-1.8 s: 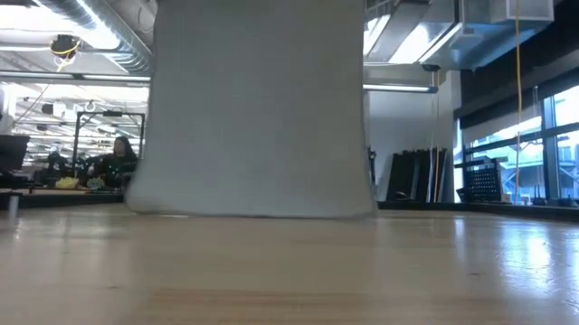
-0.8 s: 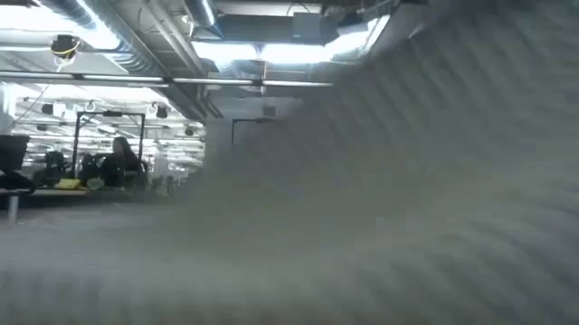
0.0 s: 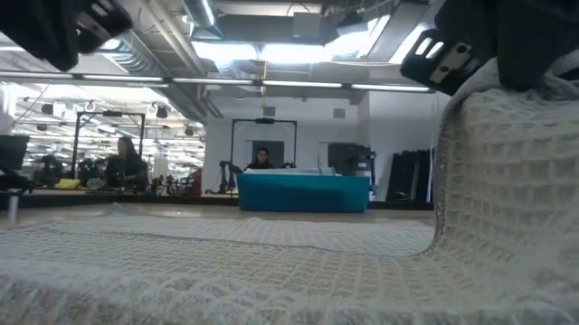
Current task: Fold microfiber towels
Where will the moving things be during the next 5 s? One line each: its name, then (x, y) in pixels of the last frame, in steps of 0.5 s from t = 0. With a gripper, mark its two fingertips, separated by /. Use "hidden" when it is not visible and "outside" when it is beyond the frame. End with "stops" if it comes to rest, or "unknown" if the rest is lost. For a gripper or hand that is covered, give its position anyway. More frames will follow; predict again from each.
robot's left gripper: (64, 74)/(54, 69) (75, 167)/(40, 147) (63, 237)/(27, 230) (72, 235)/(37, 229) (26, 238)/outside (8, 233)/(6, 233) (17, 190)/(14, 190) (15, 196)/outside (39, 222)/(7, 219) (39, 237)/outside (22, 230)/outside
robot's right gripper: (520, 88)/(516, 91) (546, 81)/(541, 84) (531, 83)/(524, 87) (539, 77)/(530, 83) (539, 78)/(530, 83) (545, 89)/(535, 93) stops

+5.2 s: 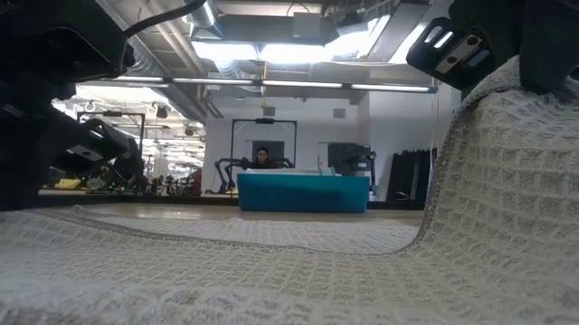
white waffle-weave towel: (324, 249) (310, 240) (295, 231) (269, 222) (257, 231) (255, 233) (255, 233) (255, 233) (254, 233) (251, 231) (250, 228)
robot's left gripper: (18, 228)/outside outside (58, 169)/(58, 169) (86, 181)/(85, 182) (99, 202)/(97, 204) (101, 197)/(90, 204) (108, 136)/(88, 138) (4, 151)/outside outside outside outside
robot's right gripper: (545, 88)/(535, 93) (500, 98)/(493, 102) (406, 142)/(405, 142) (389, 173)/(388, 172) (393, 219)/(393, 218) (388, 218)/(385, 209) (382, 129)/(382, 124) (404, 88)/(384, 105) (499, 257)/(449, 225) (500, 253)/(473, 234) (492, 248)/(490, 247)

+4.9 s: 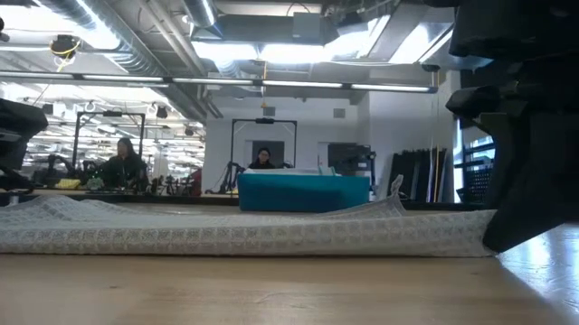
white waffle-weave towel: (250, 229) (251, 222) (253, 215) (235, 217) (191, 204) (177, 198) (134, 191) (100, 181) (92, 189) (80, 196) (84, 205)
robot's left gripper: outside outside outside outside (29, 37)/outside (84, 24)/(63, 8) (91, 85)/(81, 82) (49, 52)/(46, 48) (46, 56)/(43, 50) (41, 54)/(38, 48) (37, 56)/(34, 50)
robot's right gripper: (495, 250)/(489, 246) (482, 229)/(478, 228) (431, 177)/(429, 176) (333, 133)/(331, 133) (176, 106)/(176, 106) (157, 125)/(157, 125) (138, 113)/(138, 112) (127, 78)/(126, 77) (72, 119)/(72, 118) (60, 94)/(60, 93) (52, 114)/(51, 105)

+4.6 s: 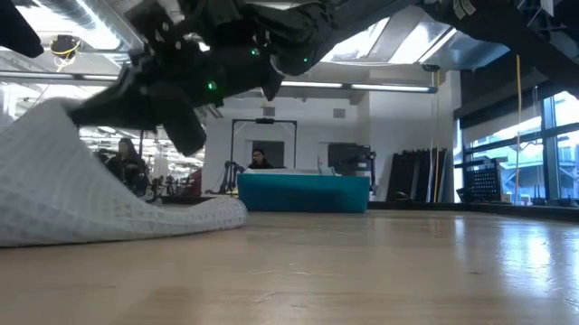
white waffle-weave towel: (78, 197) (86, 207) (95, 217) (100, 223) (100, 223) (100, 223) (100, 223) (112, 226) (118, 227) (119, 229) (100, 226)
robot's left gripper: (40, 54)/(37, 47) (36, 56)/(32, 50) (25, 57)/(21, 51) (41, 65)/(35, 60) (31, 72)/(23, 68) (26, 71)/(17, 67) (32, 63)/(24, 57) (89, 47)/(78, 37) (125, 112)/(115, 100) (180, 173)/(183, 169) (16, 271)/outside
robot's right gripper: (67, 113)/(68, 111) (53, 122)/(54, 109) (155, 177)/(151, 173) (211, 178)/(186, 179) (135, 195)/(115, 174) (152, 237)/(135, 216) (153, 254)/(136, 233) (197, 238)/(175, 222) (257, 237)/(236, 228) (256, 188)/(233, 184) (281, 191)/(257, 187)

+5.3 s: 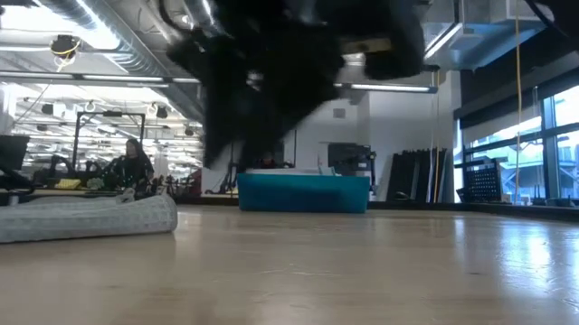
white waffle-weave towel: (72, 218) (72, 218) (72, 218) (72, 218) (72, 218) (72, 218) (73, 218) (73, 218) (74, 218) (115, 193) (179, 166)
robot's left gripper: outside outside outside outside outside outside outside outside outside outside (106, 108)/(106, 108)
robot's right gripper: (257, 179)/(225, 174) (145, 140)/(124, 133) (132, 242)/(110, 215) (157, 228)/(143, 208) (154, 246)/(140, 225) (147, 260)/(134, 239) (137, 264)/(125, 245) (135, 263)/(120, 244) (129, 256)/(124, 250) (182, 187)/(181, 186) (261, 152)/(260, 152)

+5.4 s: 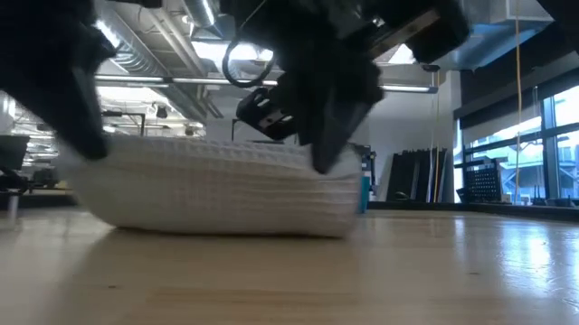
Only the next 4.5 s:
white waffle-weave towel: (214, 186) (199, 189) (217, 170) (262, 122) (261, 112) (306, 145) (298, 144) (297, 135) (299, 128) (298, 151)
robot's left gripper: (99, 152)/(99, 152) (103, 160)/(103, 160) (139, 139)/(139, 139) (216, 62)/(216, 62) (223, 60)/(223, 60) (284, 103)/(284, 103) (267, 109)/(267, 109) (265, 101)/(265, 101) (261, 93)/(261, 93) (257, 140)/(257, 140)
robot's right gripper: (323, 174)/(321, 175) (300, 203)/(299, 202) (296, 156)/(295, 155) (315, 84)/(314, 83) (297, 75)/(297, 74) (335, 100)/(335, 99) (331, 114)/(331, 114) (327, 107)/(327, 106) (323, 87)/(323, 87) (340, 144)/(340, 144)

